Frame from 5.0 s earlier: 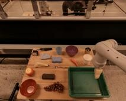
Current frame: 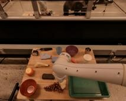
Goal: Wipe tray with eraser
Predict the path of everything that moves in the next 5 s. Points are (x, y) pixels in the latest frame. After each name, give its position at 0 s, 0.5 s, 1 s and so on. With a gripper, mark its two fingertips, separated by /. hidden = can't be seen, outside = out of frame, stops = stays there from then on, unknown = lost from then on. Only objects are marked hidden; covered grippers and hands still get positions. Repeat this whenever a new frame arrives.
robot's right gripper: (63, 88)/(53, 75) (60, 88)/(50, 75) (58, 87)/(48, 75) (57, 84)/(48, 72) (55, 80)/(47, 69) (52, 79)/(45, 67) (51, 80)/(47, 67) (51, 82)/(47, 69) (51, 81)/(48, 69) (52, 82)/(49, 70) (51, 80)/(49, 71)

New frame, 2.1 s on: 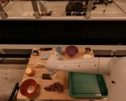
black eraser: (48, 77) (48, 77) (48, 77) (48, 77) (48, 77) (48, 77) (48, 77) (48, 77) (51, 78) (56, 78) (60, 79)
robot's right gripper: (53, 80)/(46, 68) (52, 79)/(45, 67) (51, 81)/(47, 68) (51, 82)/(47, 69) (51, 81)/(48, 69) (52, 82)/(49, 70) (51, 79)/(49, 71) (49, 77)/(49, 74) (51, 73)/(51, 72) (60, 71)/(59, 69) (71, 71)/(70, 68)

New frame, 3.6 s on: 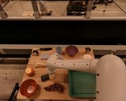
black eraser: (47, 77) (52, 78) (57, 78) (61, 79) (66, 79) (70, 80) (75, 81) (80, 81) (84, 82) (87, 82) (87, 82)
robot's right gripper: (49, 76)/(49, 75) (52, 73)/(52, 71) (62, 71)/(61, 69) (72, 72)/(72, 69) (80, 77)/(79, 73) (83, 79)/(83, 74) (86, 79)/(85, 78) (88, 80)/(88, 79) (90, 81)/(90, 80) (91, 81)/(91, 80) (91, 81)/(91, 80)

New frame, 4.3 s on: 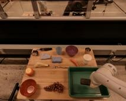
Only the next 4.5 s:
black eraser: (87, 82) (87, 82) (87, 82) (87, 83) (86, 83) (86, 83) (86, 83) stops
robot's right gripper: (91, 81)/(91, 80) (91, 81)/(91, 80) (92, 80)/(92, 79) (90, 80)/(90, 79) (90, 80)/(90, 79) (90, 80)/(90, 79) (88, 80)/(88, 80) (91, 81)/(90, 80) (91, 81)/(91, 80) (89, 83)/(89, 82)

